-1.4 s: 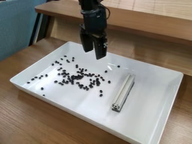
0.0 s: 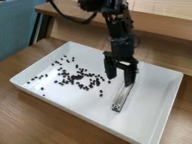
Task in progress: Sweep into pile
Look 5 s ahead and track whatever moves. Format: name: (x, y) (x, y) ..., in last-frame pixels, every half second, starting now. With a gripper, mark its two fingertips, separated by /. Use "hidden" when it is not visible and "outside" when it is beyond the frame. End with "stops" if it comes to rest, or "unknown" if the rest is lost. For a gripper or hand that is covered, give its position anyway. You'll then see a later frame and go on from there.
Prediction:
silver aluminium bar: (124, 92) (124, 92) (124, 92) (124, 93) (124, 93) (113, 88) (102, 83) (90, 80) (82, 77) (76, 73) (70, 72)
black beans: (75, 77) (75, 77) (75, 77) (75, 77) (75, 77) (74, 76) (73, 76) (70, 75) (65, 74) (61, 72) (57, 72)
black robot gripper: (112, 78)/(129, 86) (114, 88)/(133, 95) (118, 91)/(133, 97) (119, 91)/(131, 97) (120, 90)/(129, 96) (109, 85)/(118, 90) (98, 80)/(107, 85) (87, 77)/(96, 82) (78, 75)/(87, 80) (72, 71)/(80, 76) (65, 71)/(74, 76)

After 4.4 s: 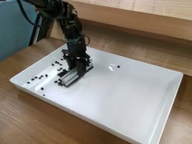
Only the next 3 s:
silver aluminium bar: (77, 73) (71, 72) (65, 71) (60, 71) stops
black beans: (61, 72) (58, 72) (54, 72) (50, 72) stops
black robot gripper: (73, 71)/(82, 76) (67, 71)/(76, 76) (61, 71)/(70, 75) (54, 70)/(64, 75) (53, 66)/(63, 70) (52, 60)/(65, 64) (51, 57)/(65, 61)

